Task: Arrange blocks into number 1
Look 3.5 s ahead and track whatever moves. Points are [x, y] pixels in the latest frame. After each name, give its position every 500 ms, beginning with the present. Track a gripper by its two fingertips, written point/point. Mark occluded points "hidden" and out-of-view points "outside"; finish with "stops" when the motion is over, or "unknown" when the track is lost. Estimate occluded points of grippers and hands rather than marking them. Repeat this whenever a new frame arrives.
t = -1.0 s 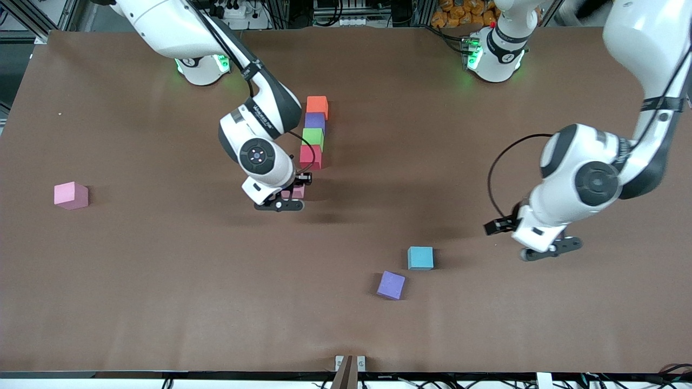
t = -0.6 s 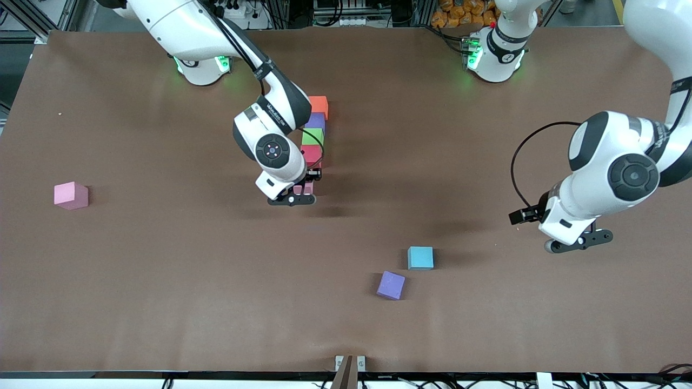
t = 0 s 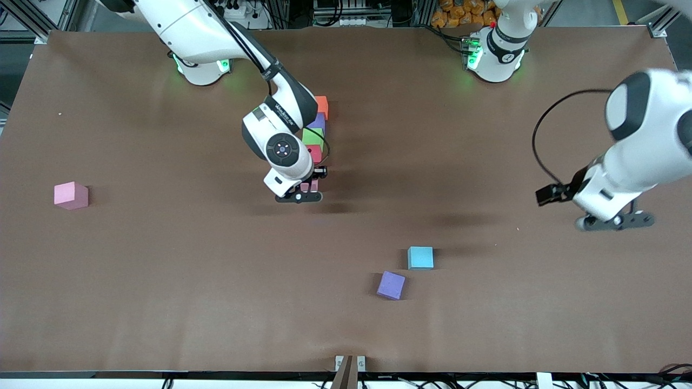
robot's left gripper: [540, 204]/[577, 201] [544, 168]/[586, 166] [567, 146]/[611, 143] [582, 134]/[628, 136] [572, 141]/[618, 144] [582, 143]/[629, 146] [577, 139]/[624, 142] [576, 138]/[623, 141]
robot's right gripper: [298, 177]/[315, 177] [301, 176]/[317, 175] [299, 175]/[319, 174] [292, 179]/[320, 178] [253, 181]/[286, 184] [187, 181]/[222, 189] [82, 178]/[122, 180] [16, 166]/[62, 163]

